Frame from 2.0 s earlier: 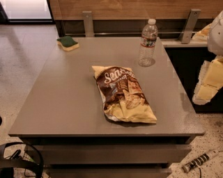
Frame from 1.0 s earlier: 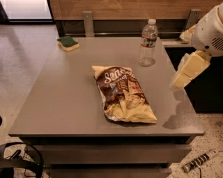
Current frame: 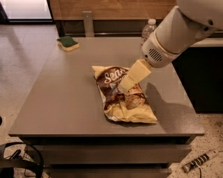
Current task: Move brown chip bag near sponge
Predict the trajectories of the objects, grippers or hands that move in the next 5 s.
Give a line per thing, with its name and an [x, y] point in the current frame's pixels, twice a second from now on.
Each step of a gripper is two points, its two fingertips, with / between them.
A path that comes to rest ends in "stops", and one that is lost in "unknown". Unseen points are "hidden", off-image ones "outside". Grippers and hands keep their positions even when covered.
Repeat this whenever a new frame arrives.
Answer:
brown chip bag: [122, 95] [122, 95] [122, 95] [122, 95] [122, 96] [124, 93] [125, 90] [125, 89] stops
robot gripper: [122, 90]/[128, 84] [119, 89]/[127, 83] [113, 94]/[123, 87] [112, 99]/[124, 92] [114, 105]/[126, 96] [118, 103]/[126, 97] [122, 102]/[126, 98] [123, 101]/[126, 98] [124, 101]/[126, 98] [124, 101]/[126, 98] [124, 99]/[126, 96]

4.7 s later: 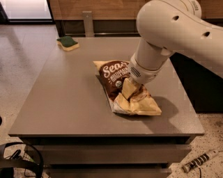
brown chip bag: [125, 89] [125, 87] [124, 68] [121, 46] [114, 31] [108, 17] [103, 16] [99, 22] [98, 27] [98, 32] [95, 34]
robot gripper: [124, 101]/[126, 98] [123, 98]/[126, 95] [122, 81]/[125, 78] [119, 60]/[122, 57] [111, 45]/[114, 43] [104, 31]/[107, 29] [100, 28]/[103, 26] [98, 33]/[100, 30] [97, 38]/[99, 36] [96, 42]/[98, 39] [94, 43]/[96, 41]

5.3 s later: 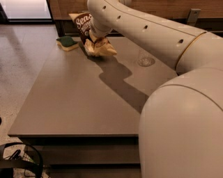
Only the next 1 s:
brown chip bag: [94, 36] [94, 39] [94, 45]
robot gripper: [92, 44]/[94, 42] [91, 45]/[96, 42] [90, 44]/[101, 41]

